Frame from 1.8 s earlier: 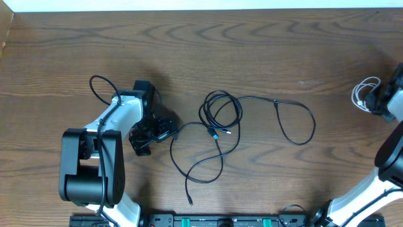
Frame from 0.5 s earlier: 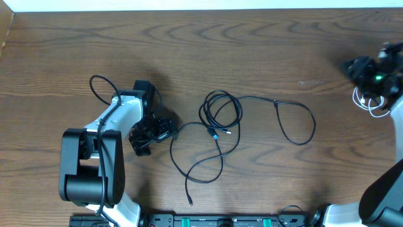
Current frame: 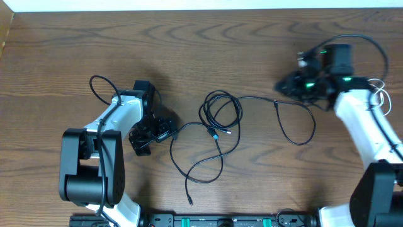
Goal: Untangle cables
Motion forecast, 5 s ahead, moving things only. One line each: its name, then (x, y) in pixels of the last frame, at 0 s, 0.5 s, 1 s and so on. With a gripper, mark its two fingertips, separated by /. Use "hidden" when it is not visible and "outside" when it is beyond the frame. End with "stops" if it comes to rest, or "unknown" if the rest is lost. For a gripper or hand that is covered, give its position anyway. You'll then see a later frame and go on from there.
black cable with blue plug: (206, 146) (206, 146) (206, 146) (205, 145) (204, 145) (203, 144) (203, 143) (204, 143) (208, 143) (219, 145) (215, 144)
long black USB cable: (248, 114) (248, 114) (248, 114) (248, 113) (249, 112) (249, 112) (250, 111) (252, 111) (256, 112) (266, 116) (264, 115)
robot's left gripper: (150, 152)/(175, 139) (150, 152)/(175, 139) (150, 152)/(175, 139) (150, 152)/(175, 139) (150, 152)/(175, 139) (150, 152)/(175, 139) (150, 152)/(175, 139) (150, 152)/(175, 138) (177, 138)/(191, 130) (198, 150)/(203, 148) (180, 156)/(182, 156)
robot's right gripper: (272, 88)/(277, 90) (227, 95)/(240, 93) (228, 94)/(241, 92) (234, 99)/(234, 99) (231, 94)/(231, 94) (216, 105)/(216, 105) (235, 95)/(235, 95) (235, 96)/(235, 96) (245, 98)/(245, 98) (265, 98)/(265, 98) (262, 95)/(262, 95)

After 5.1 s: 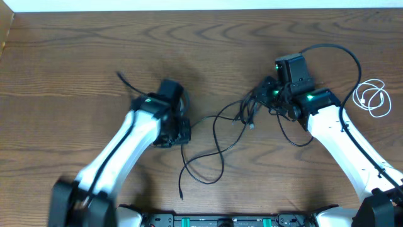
black cable with blue plug: (213, 144) (203, 144) (200, 146) (200, 147) (199, 149) (195, 150) (184, 147) (179, 143) (189, 141) stops
long black USB cable: (263, 114) (249, 109) (250, 113) (252, 115) (255, 117) (260, 118) stops
robot's left gripper: (180, 143)/(187, 142) (186, 124)/(203, 121) (190, 118)/(205, 111) (202, 125)/(218, 117) (212, 138)/(213, 138) (203, 141)/(204, 141) (175, 132)/(176, 131) (147, 121)/(148, 120) (152, 109)/(164, 101) (205, 119)/(221, 118) (229, 124)/(244, 125)
robot's right gripper: (257, 93)/(257, 93) (226, 94)/(226, 94) (223, 97)/(223, 97) (221, 99)/(221, 99) (234, 95)/(234, 95) (273, 96)/(273, 96) (297, 101)/(297, 101) stops

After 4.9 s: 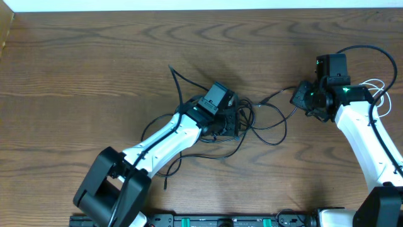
black cable with blue plug: (191, 140) (191, 140) (191, 140) (191, 140) (191, 140) (189, 141) (183, 145) (190, 143) stops
long black USB cable: (260, 116) (260, 116) (260, 116) (260, 116) (259, 117) (252, 120) (244, 122) (248, 120) (249, 120) stops
robot's left gripper: (226, 126)/(241, 127) (235, 120)/(250, 122) (236, 122)/(250, 124) (241, 121)/(254, 124) (247, 125)/(248, 126) (237, 120)/(238, 120) (224, 132)/(225, 132) (208, 139)/(209, 139) (224, 136)/(234, 137) (232, 139)/(245, 142) (232, 130)/(245, 133)
robot's right gripper: (299, 100)/(299, 100) (298, 99)/(298, 99) (298, 99)/(298, 99) (297, 99)/(298, 99) (297, 99)/(298, 99) (282, 92)/(297, 99) (259, 94)/(272, 99) (243, 125)/(259, 128) (253, 109)/(265, 113) (261, 102)/(273, 107) (257, 106)/(269, 111)

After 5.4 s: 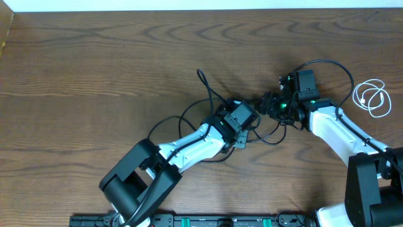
black cable with blue plug: (191, 143) (190, 143) (191, 142) (196, 145) (201, 151) (188, 151) (191, 145) (203, 140) stops
long black USB cable: (251, 120) (247, 119) (251, 120) (253, 121) (258, 122) (242, 133) (242, 138) (239, 142) stops
robot's left gripper: (229, 133)/(241, 136) (229, 137)/(230, 137) (230, 127)/(231, 127) (236, 133)/(237, 133) (228, 129)/(229, 130) (168, 133)/(170, 134) (167, 135)/(172, 135) (192, 138)/(211, 143) (226, 132)/(244, 142) (241, 129)/(259, 138) (249, 129)/(250, 129)
robot's right gripper: (256, 105)/(270, 112) (257, 107)/(268, 112) (243, 107)/(255, 111) (245, 109)/(248, 110) (261, 109)/(261, 109) (261, 109)/(261, 109) (266, 109)/(266, 109) (256, 105)/(256, 105) (237, 109)/(238, 109) (248, 105)/(248, 105) (249, 104)/(249, 104)

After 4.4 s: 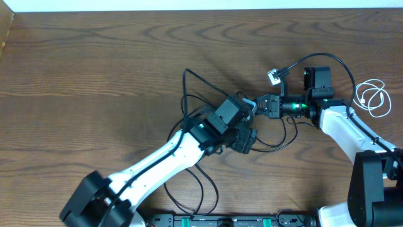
black cable with blue plug: (205, 140) (205, 140) (205, 140) (205, 140) (205, 140) (205, 139) (203, 125) (176, 124) (154, 129) (153, 132) (156, 133)
long black USB cable: (237, 143) (237, 143) (237, 143) (237, 143) (237, 143) (236, 143) (232, 146) (223, 148) (218, 149) (215, 149) (213, 149)
robot's left gripper: (238, 130)/(257, 140) (248, 129)/(253, 131) (241, 111)/(242, 111) (223, 118)/(242, 125) (251, 124)/(270, 132) (247, 123)/(257, 127) (239, 90)/(240, 91) (162, 94)/(164, 94) (123, 125)/(124, 125) (132, 131)/(133, 131) (156, 132)/(156, 132)
robot's right gripper: (248, 105)/(248, 105) (249, 104)/(249, 104) (249, 104)/(249, 104) (253, 106)/(259, 107) (262, 104)/(280, 109) (266, 104)/(287, 110) (263, 103)/(284, 110) (252, 102)/(272, 106) (225, 122)/(235, 111) (198, 139)/(213, 119) (189, 134)/(209, 113)

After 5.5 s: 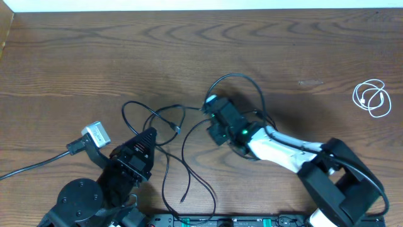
black cable with blue plug: (159, 135) (150, 141) (142, 148) (125, 148) (132, 141) (153, 133) (169, 131) (169, 134) (172, 134) (175, 134) (176, 134)
long black USB cable: (213, 149) (234, 147) (255, 144) (255, 144) (253, 139) (252, 130) (251, 128) (248, 128) (248, 132) stops
robot's left gripper: (154, 129)/(155, 128) (142, 127)/(143, 126) (86, 150)/(87, 149) (48, 168)/(49, 167) (63, 164)/(64, 163) (113, 138)/(114, 137) (142, 126)/(143, 126) (133, 130)/(135, 129) (132, 139)/(148, 124) (138, 135)/(156, 119) (159, 132)/(181, 123)
robot's right gripper: (215, 122)/(215, 122) (298, 109)/(298, 109) (317, 116)/(317, 116) (317, 116)/(317, 116) (302, 112)/(302, 112) (285, 109)/(286, 110) (283, 108)/(284, 108) (262, 105)/(276, 107) (239, 110)/(260, 105) (222, 118)/(243, 108) (232, 112)/(258, 109)

